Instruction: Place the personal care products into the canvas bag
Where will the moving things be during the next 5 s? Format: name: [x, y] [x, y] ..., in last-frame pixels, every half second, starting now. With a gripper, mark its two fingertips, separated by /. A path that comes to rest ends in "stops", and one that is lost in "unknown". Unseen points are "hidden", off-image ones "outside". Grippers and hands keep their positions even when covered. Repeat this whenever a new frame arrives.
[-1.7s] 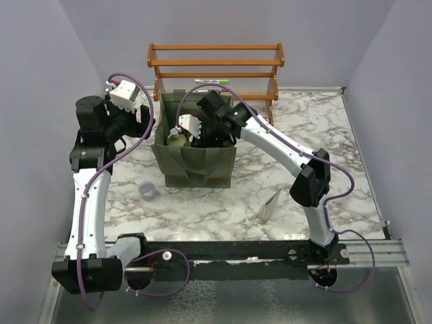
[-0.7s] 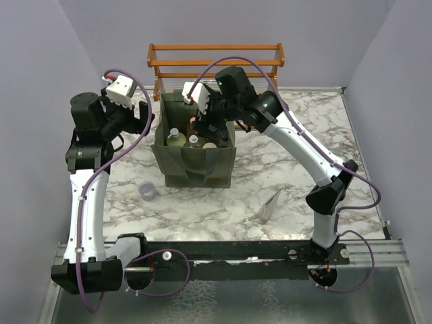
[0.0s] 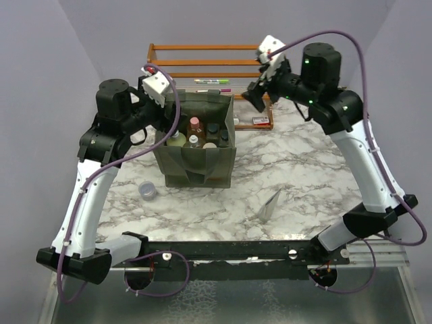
silver squeeze tube: [269, 206] [269, 206] [269, 206] [269, 206] [269, 206] [269, 206] [266, 206] [263, 205] [259, 190] [253, 159] [223, 133]
robot's left gripper: [167, 99]/[187, 115] [205, 107]/[219, 129] [235, 119]/[244, 147] [264, 140]/[268, 171] [270, 172]/[273, 200] [274, 186]/[278, 207] [274, 196]/[275, 201] [270, 201]/[270, 203] [268, 193]/[267, 194] [264, 157]/[264, 159] [218, 107]/[218, 108]
robot's right gripper: [242, 94]/[259, 70] [307, 107]/[333, 92] [311, 128]/[338, 117] [315, 132]/[343, 122] [316, 135]/[342, 125] [313, 138]/[338, 128] [312, 140]/[336, 129] [311, 140]/[335, 129] stops

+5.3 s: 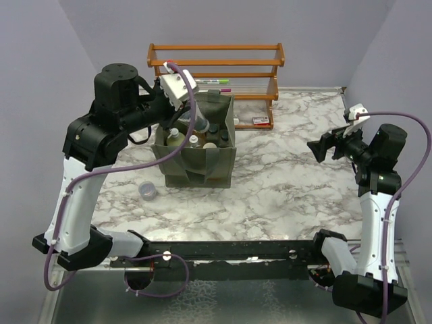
silver squeeze tube: [194, 119] [178, 126] [174, 130] [173, 134] [177, 139] [180, 142] hidden hidden hidden hidden hidden
robot's left gripper: [191, 104]/[191, 105] [174, 111]/[174, 113] [172, 117]/[173, 118] [175, 126]/[176, 127] [181, 131]/[182, 131] [188, 135]/[188, 135] [190, 142]/[190, 143] [190, 148]/[190, 149] stops

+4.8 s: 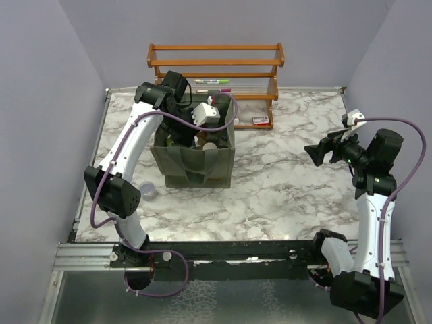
robot's left gripper: [190, 144]/[191, 145] [189, 152]/[189, 153] [189, 158]/[189, 161] [188, 155]/[189, 166] [188, 150]/[191, 163] [187, 137]/[192, 153] [180, 119]/[191, 138] [162, 107]/[182, 126] [131, 108]/[160, 119] [117, 116]/[147, 123] [105, 117]/[136, 120]
robot's right gripper: [306, 146]/[328, 134] [306, 146]/[328, 134] [306, 147]/[328, 135] [306, 147]/[328, 135] [306, 147]/[328, 135] [306, 147]/[328, 135] [310, 140]/[332, 128] [315, 140]/[337, 129] [305, 134]/[325, 122] [291, 130]/[311, 117] [299, 133]/[323, 119]

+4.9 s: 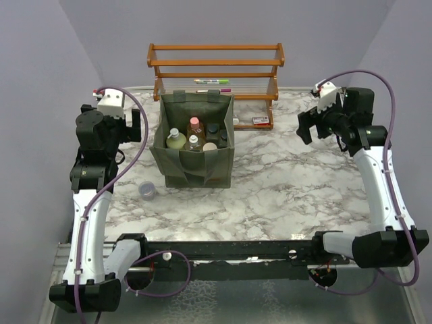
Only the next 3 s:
robot's left gripper: [105, 118]/[136, 120] [106, 117]/[137, 119] [102, 121]/[134, 123] [104, 124]/[136, 127] [100, 129]/[133, 131] stops
robot's right gripper: [297, 132]/[320, 118] [303, 134]/[328, 121] [307, 136]/[335, 124] [313, 138]/[344, 126] [316, 139]/[348, 127] [315, 142]/[346, 130] [315, 141]/[345, 129]

